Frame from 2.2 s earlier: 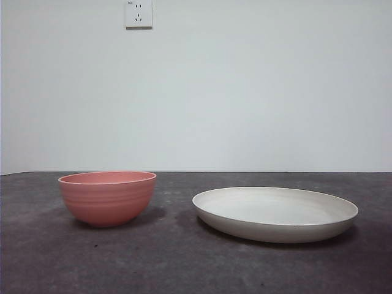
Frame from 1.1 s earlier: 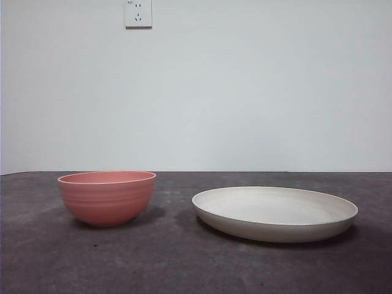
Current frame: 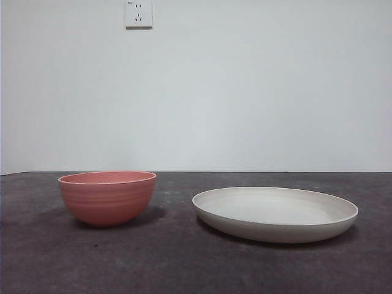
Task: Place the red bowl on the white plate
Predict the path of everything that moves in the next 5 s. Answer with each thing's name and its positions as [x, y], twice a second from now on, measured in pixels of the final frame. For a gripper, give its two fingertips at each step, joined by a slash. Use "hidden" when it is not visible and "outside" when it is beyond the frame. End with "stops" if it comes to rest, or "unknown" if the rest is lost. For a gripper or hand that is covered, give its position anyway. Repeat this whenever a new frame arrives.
red bowl: [107, 198] [107, 198] [107, 198] [107, 198] [107, 198] [107, 198] [107, 198] [107, 198] [108, 198] [114, 187] [159, 156]
left gripper: outside outside outside outside [13, 33]/[75, 15] [8, 85]/[71, 54] [30, 159]/[93, 143] [47, 191]/[100, 178] [60, 193]/[90, 186] [71, 176]/[85, 175] [117, 145]/[130, 143]

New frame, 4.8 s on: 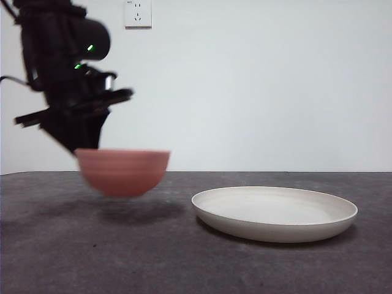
red bowl: [123, 173] [203, 136] [259, 163] [271, 184] [268, 190] [263, 195] stops
left gripper: [80, 159]/[94, 158] [162, 128]/[173, 126] [216, 154]/[227, 151] [227, 171]/[239, 169] [226, 177]/[243, 175] [208, 144]/[241, 134] [170, 60]/[227, 31] outside outside outside outside

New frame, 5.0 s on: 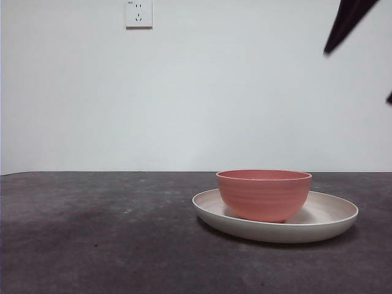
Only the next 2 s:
right gripper: [326, 54]/[387, 102] [317, 147]/[372, 181] [317, 185]/[352, 204] [329, 213]/[345, 216] [330, 207]/[341, 207]

